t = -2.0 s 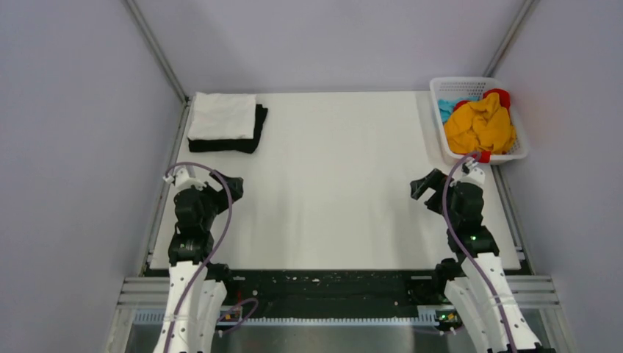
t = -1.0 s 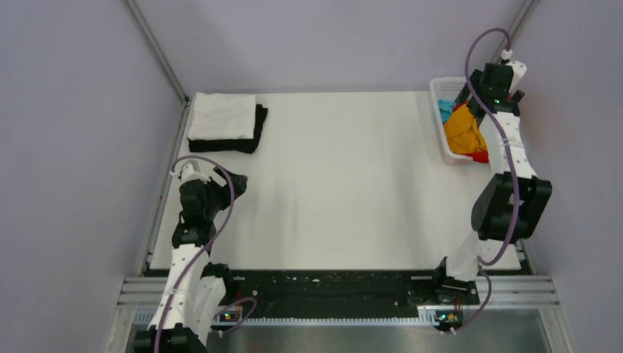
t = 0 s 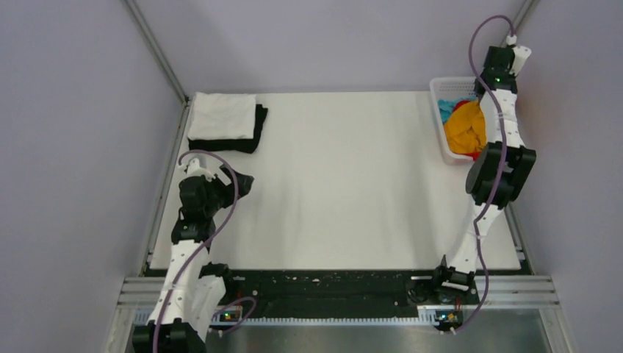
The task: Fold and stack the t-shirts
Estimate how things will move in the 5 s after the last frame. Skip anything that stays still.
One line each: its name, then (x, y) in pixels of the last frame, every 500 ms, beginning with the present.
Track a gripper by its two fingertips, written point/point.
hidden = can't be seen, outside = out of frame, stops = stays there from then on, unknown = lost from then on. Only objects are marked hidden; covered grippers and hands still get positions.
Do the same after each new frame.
orange t-shirt: (479, 127) (388, 126) (284, 127) (279, 178) (322, 179) (322, 179) (322, 179) (328, 168) (336, 148) (336, 139) (336, 88)
robot's left gripper: (232, 189)/(251, 177) (232, 186)/(252, 176) (233, 189)/(252, 178) (224, 200)/(243, 184) (233, 207)/(251, 189) (270, 176)/(287, 164) (289, 168)/(289, 168) (260, 124)/(260, 124) (210, 95)/(210, 95) (251, 51)/(251, 51) (240, 61)/(240, 61)
robot's right gripper: (494, 94)/(495, 94) outside outside (350, 99)/(351, 98) (405, 164)/(406, 164) (400, 169)/(400, 169) (402, 169)/(402, 169) (418, 131)/(418, 131) (472, 89)/(472, 89) (427, 53)/(428, 53) (449, 60)/(450, 60)

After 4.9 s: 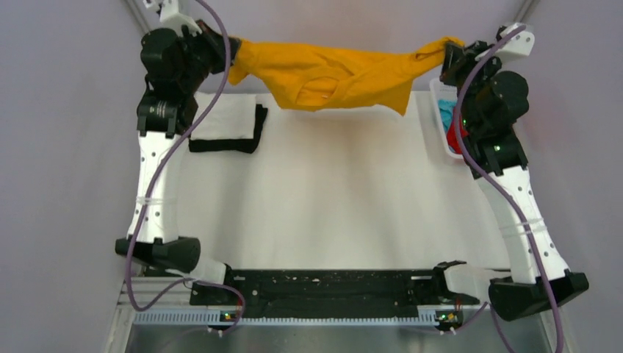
orange t-shirt: (336, 76) (339, 175) (333, 185) (333, 185) (336, 188) (335, 183) (335, 182) (335, 181) (334, 172) (334, 168) (332, 167)
robot's left gripper: (238, 40)/(238, 40) (253, 216)/(269, 206) (265, 197)/(287, 186) (290, 195)/(311, 185) (323, 226)/(343, 220) (363, 221)/(386, 220) (286, 181)/(310, 173) (279, 163)/(300, 152) (292, 198)/(313, 188) (277, 201)/(301, 190) (263, 239)/(286, 231)
robot's right gripper: (450, 43)/(451, 43) (417, 195)/(437, 205) (392, 195)/(420, 204) (372, 212)/(399, 219) (366, 172)/(392, 177) (339, 145)/(363, 141) (364, 150)/(391, 146) (364, 164)/(389, 159) (344, 139)/(366, 136) (359, 126)/(385, 126) (366, 214)/(395, 214)

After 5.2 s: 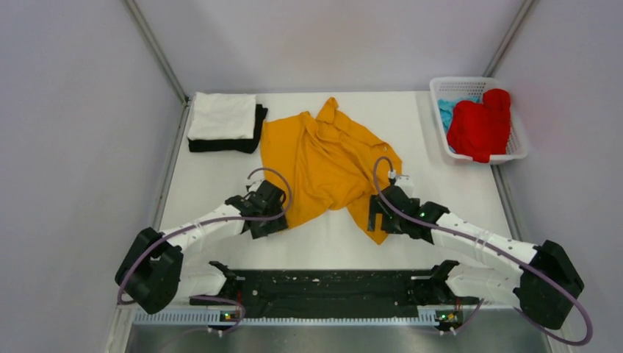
orange t-shirt: (331, 167) (331, 167) (331, 167) (329, 168) (329, 169) (330, 158) (335, 141) (354, 164) (355, 210) (337, 226) (340, 206)
robot's left gripper: (267, 234)/(285, 228) (285, 221)/(286, 221) (280, 223)/(280, 223) (276, 227)/(276, 227) (273, 228)/(273, 228) (275, 206)/(275, 206) (240, 109)/(240, 109) (147, 105)/(147, 105) (183, 115)/(183, 115) (246, 139)/(246, 139) (265, 119)/(265, 119)
robot's right gripper: (370, 223)/(399, 225) (374, 223)/(402, 227) (366, 237)/(392, 236) (365, 234)/(386, 236) (374, 233)/(383, 234) (387, 210)/(387, 210) (437, 104)/(437, 104) (571, 63)/(571, 63) (527, 83)/(527, 83) (421, 124)/(421, 124) (406, 121)/(406, 121)

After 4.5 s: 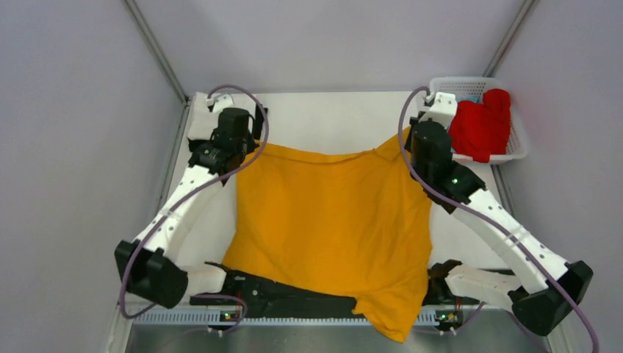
orange t-shirt: (337, 226) (340, 206) (342, 196) (341, 196) (341, 196) (341, 195) (341, 194) (341, 192) (345, 183) (348, 174) (349, 171)
robot's left gripper: (246, 139)/(246, 139) (265, 120)/(265, 120) (258, 115)/(278, 103) (269, 138)/(291, 127) (279, 179)/(301, 170) (278, 179)/(300, 170) (276, 179)/(299, 171) (271, 178)/(293, 168) (276, 167)/(297, 156) (254, 180)/(277, 167) (233, 221)/(255, 204)
robot's right gripper: (421, 124)/(421, 124) (407, 122)/(407, 122) (390, 99)/(408, 105) (378, 133)/(401, 141) (370, 135)/(391, 145) (363, 107)/(381, 119) (378, 134)/(400, 145) (391, 171)/(415, 180) (394, 141)/(417, 150) (393, 156)/(420, 164) (367, 228)/(394, 228)

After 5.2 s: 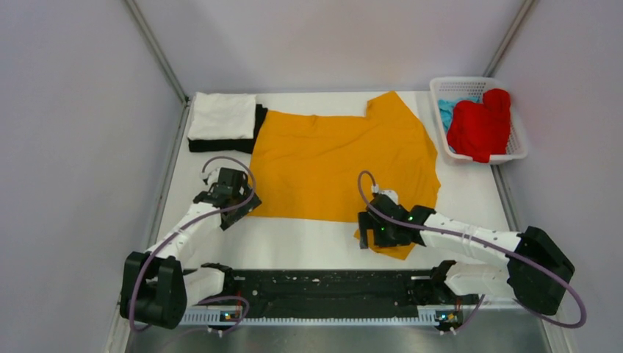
robot's left gripper: (233, 221)/(255, 205) (234, 221)/(256, 205) (239, 220)/(255, 207) (245, 210)/(247, 208) (247, 210)/(247, 210) (247, 215)/(247, 215) (244, 226)/(244, 226) (245, 228)/(245, 228) (249, 207)/(249, 207) (248, 194)/(248, 194) (247, 185)/(247, 185)
robot's right gripper: (362, 244)/(389, 242) (357, 273)/(384, 266) (367, 252)/(396, 248) (374, 258)/(401, 252) (376, 257)/(398, 252) (384, 261)/(391, 260) (392, 272)/(392, 272) (394, 274)/(395, 274) (395, 227)/(395, 227) (394, 188)/(395, 188) (395, 176)/(395, 176)

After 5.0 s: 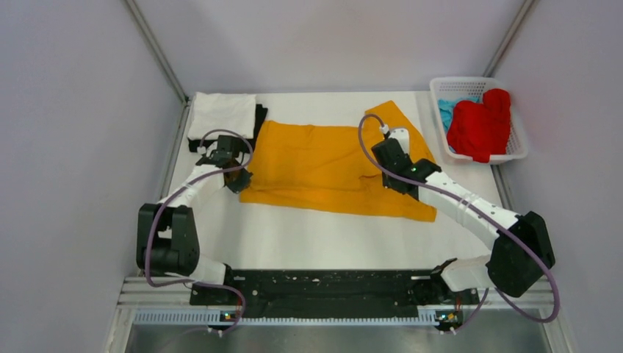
orange t-shirt: (344, 168) (344, 168) (344, 168) (345, 183) (345, 199) (345, 207) stops
robot's left gripper: (247, 185)/(247, 185) (239, 184)/(251, 173) (251, 174)/(270, 157) (270, 187)/(289, 172) (269, 219)/(288, 203) (260, 237)/(279, 219) (240, 186)/(262, 169) (243, 167)/(259, 156) (254, 168)/(254, 167) stops
robot's right gripper: (395, 176)/(395, 176) (385, 164)/(399, 164) (368, 169)/(395, 171) (357, 193)/(381, 194) (362, 225)/(386, 229) (373, 226)/(399, 231) (384, 161)/(411, 171) (377, 141)/(401, 148) (376, 136)/(398, 141) (372, 130)/(390, 132) (384, 138)/(385, 138)

